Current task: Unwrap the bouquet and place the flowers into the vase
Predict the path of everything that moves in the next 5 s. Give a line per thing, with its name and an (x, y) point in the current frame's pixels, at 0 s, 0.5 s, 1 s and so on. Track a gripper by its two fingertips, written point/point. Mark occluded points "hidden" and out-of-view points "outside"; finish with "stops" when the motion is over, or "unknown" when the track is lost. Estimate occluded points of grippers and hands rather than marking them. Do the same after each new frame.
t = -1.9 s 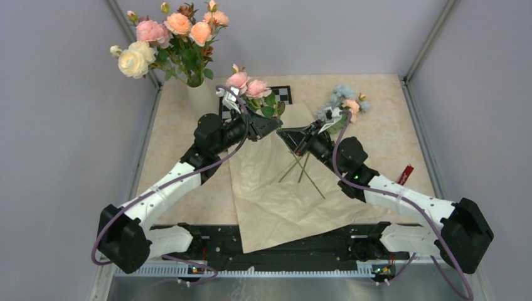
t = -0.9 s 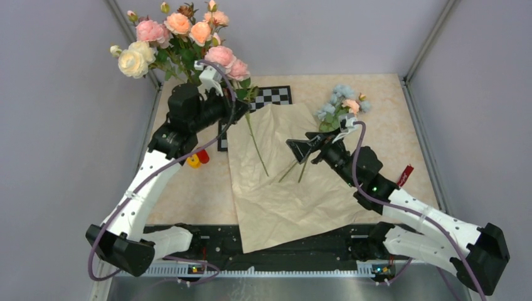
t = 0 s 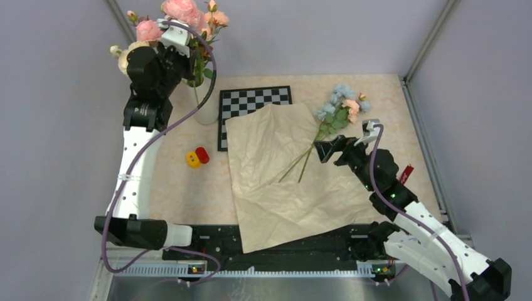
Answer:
pink rose stem: (191, 40) (187, 36) (186, 36) (186, 41) (188, 47) (190, 53) (191, 56) (194, 60) (197, 62) stops
robot's left gripper: (195, 50)/(195, 50) (185, 31)/(185, 31) (186, 31)/(186, 31) (193, 48)/(193, 48) (194, 51)/(194, 51) (199, 69)/(199, 69) (197, 69)/(198, 69) (196, 72)/(200, 73) (191, 75)/(207, 78) (189, 82)/(212, 86) (183, 84)/(207, 87)

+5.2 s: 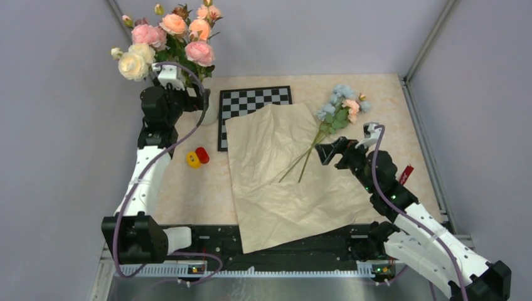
peach rose stem: (331, 126) (331, 126) (331, 126) (331, 126) (331, 126) (330, 126) (330, 126) (329, 126) (328, 122) (333, 116) (342, 107)
robot's left gripper: (184, 88)/(208, 90) (190, 115)/(213, 113) (189, 121)/(212, 120) stops
robot's right gripper: (317, 144)/(337, 145) (310, 148)/(330, 153) (309, 143)/(319, 148) (309, 140)/(316, 144) (310, 141)/(315, 144) (309, 140)/(314, 142) (309, 141)/(313, 144) (308, 139)/(311, 142) (309, 140)/(310, 140) (314, 136)/(314, 137) (322, 128)/(323, 129)

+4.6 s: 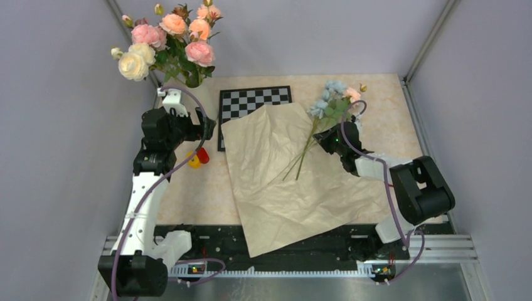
peach rose stem: (334, 116) (342, 104) (337, 80) (289, 77) (268, 85) (263, 89) (262, 88) (240, 74) (185, 49) (138, 37) (131, 31)
robot's left gripper: (191, 121)/(215, 122) (192, 122)/(215, 123) (219, 125)/(240, 130) (264, 121)/(276, 127) (274, 116)/(282, 122) (276, 115)/(277, 116) (276, 115)/(276, 115) (257, 106)/(257, 106) (202, 76)/(202, 76) (160, 55)/(160, 55) (156, 41)/(156, 41)
robot's right gripper: (315, 135)/(315, 136) (324, 128)/(324, 128) (319, 122)/(319, 122) (286, 133)/(286, 132) (273, 144)/(274, 143) (272, 147)/(272, 147) (272, 147)/(273, 145) (275, 146)/(286, 134) (297, 134)/(315, 126) (310, 133)/(329, 127) (313, 132)/(332, 127)

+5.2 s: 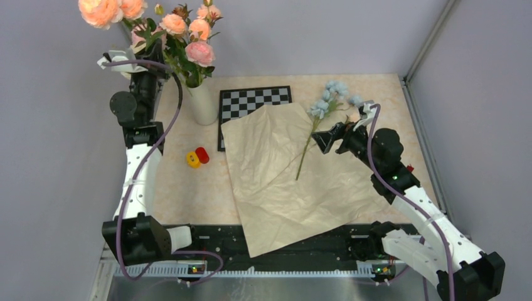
peach rose stem: (135, 29) (132, 23) (146, 28) (161, 34) (168, 38) (175, 47) (176, 49) (178, 51) stops
robot's left gripper: (157, 39)/(157, 39) (153, 23)/(153, 23) (165, 29)/(165, 29) (176, 44)/(176, 44) (181, 52)/(181, 52) (187, 64)/(187, 64) (188, 67)/(189, 67) (188, 74)/(196, 75) (182, 77)/(200, 77) (184, 86)/(205, 83) (192, 109)/(213, 106)
robot's right gripper: (313, 132)/(332, 127) (315, 132)/(334, 126) (315, 131)/(335, 125) (317, 131)/(336, 125) (318, 131)/(337, 125) (318, 131)/(337, 125) (318, 131)/(337, 125) (318, 133)/(337, 127) (318, 134)/(337, 127) (320, 136)/(340, 132) (319, 141)/(336, 148)

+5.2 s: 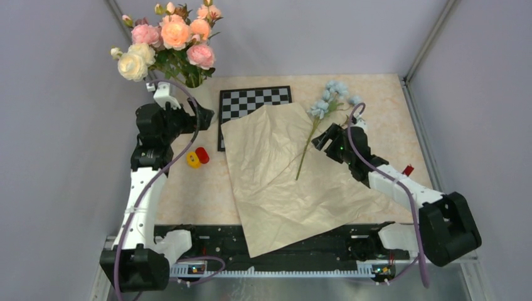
small cream rose with thin stem: (327, 137) (327, 137) (327, 137) (327, 137) (326, 136) (323, 132) (326, 123) (323, 112) (295, 109) (265, 110) (261, 112)
robot's left gripper: (191, 114)/(213, 111) (197, 114)/(220, 115) (196, 115)/(220, 116) (196, 115)/(219, 116) (196, 115)/(219, 116) (196, 115)/(219, 116) (196, 116)/(219, 116) (216, 118)/(235, 117) (256, 109)/(265, 110) (264, 111)/(271, 111) (268, 111)/(269, 111)
robot's right gripper: (314, 140)/(327, 148) (314, 143)/(322, 150) (312, 143)/(317, 148) (311, 143)/(314, 147) (309, 141)/(311, 143) (312, 139)/(312, 140) (319, 134)/(319, 134) (319, 127)/(319, 127) (288, 128)/(289, 127) (266, 140)/(266, 140) (265, 140)/(265, 140)

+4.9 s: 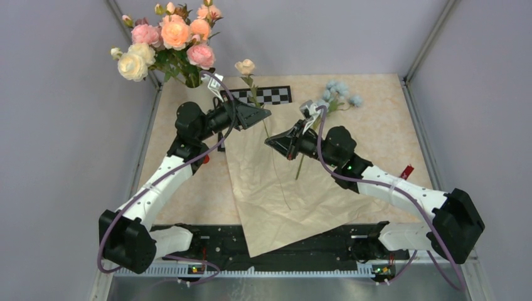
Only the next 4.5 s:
small cream rose with thin stem: (260, 112) (263, 111) (259, 106) (236, 92) (180, 57) (155, 36) (149, 30) (150, 31) (150, 32) (157, 40)
robot's left gripper: (267, 111)/(270, 111) (268, 111)/(268, 111) (267, 108)/(267, 108) (242, 94)/(242, 94) (187, 58)/(187, 58) (148, 26)/(148, 26) (145, 12)/(145, 12) (144, 10)/(144, 10) (151, 21)/(151, 21) (160, 35)/(160, 35)
robot's right gripper: (265, 140)/(265, 140) (265, 141)/(265, 140) (264, 143)/(272, 136) (280, 139)/(296, 128) (318, 135)/(339, 128) (327, 136)/(347, 132) (330, 136)/(351, 131) stops

